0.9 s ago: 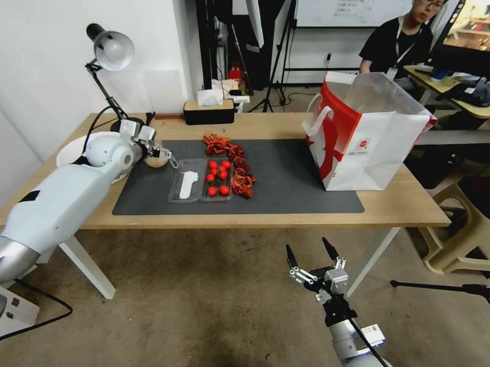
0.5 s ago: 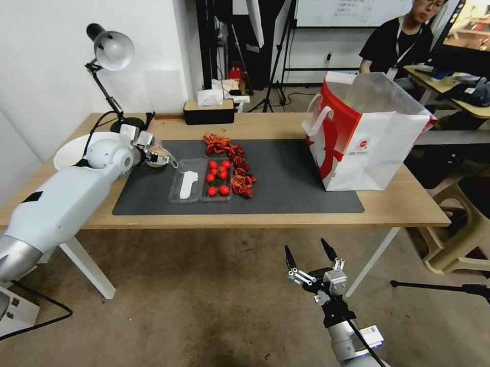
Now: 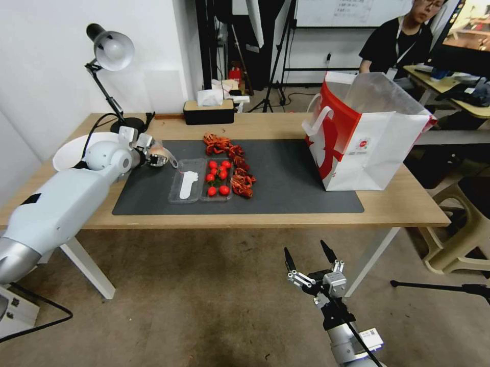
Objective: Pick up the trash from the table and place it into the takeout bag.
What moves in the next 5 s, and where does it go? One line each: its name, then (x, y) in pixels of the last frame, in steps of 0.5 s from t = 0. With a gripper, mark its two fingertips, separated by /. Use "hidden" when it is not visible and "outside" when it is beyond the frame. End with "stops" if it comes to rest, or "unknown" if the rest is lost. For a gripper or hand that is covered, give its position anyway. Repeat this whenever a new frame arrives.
beige food scrap in clear plastic bag: (159, 155) (181, 124) (263, 78) (377, 43) (388, 75) hidden hidden hidden hidden hidden hidden
robot's left gripper: (148, 155)/(166, 158) (165, 141)/(168, 141) (248, 67)/(249, 67) (379, 43)/(381, 43) (375, 78)/(387, 84) (343, 71)/(377, 83) (286, 59)/(322, 67) (216, 87)/(249, 94) (157, 142)/(192, 144) (113, 205)/(152, 202) (100, 233)/(139, 225)
robot's right gripper: (322, 240)/(287, 247) (321, 239)/(287, 246) (321, 240)/(286, 247) (323, 241)/(288, 247) (321, 242)/(286, 248) (319, 242)/(284, 249) (320, 241)/(285, 247) (318, 241)/(282, 247) (319, 237)/(283, 244) (327, 223)/(293, 229) (331, 222)/(297, 224)

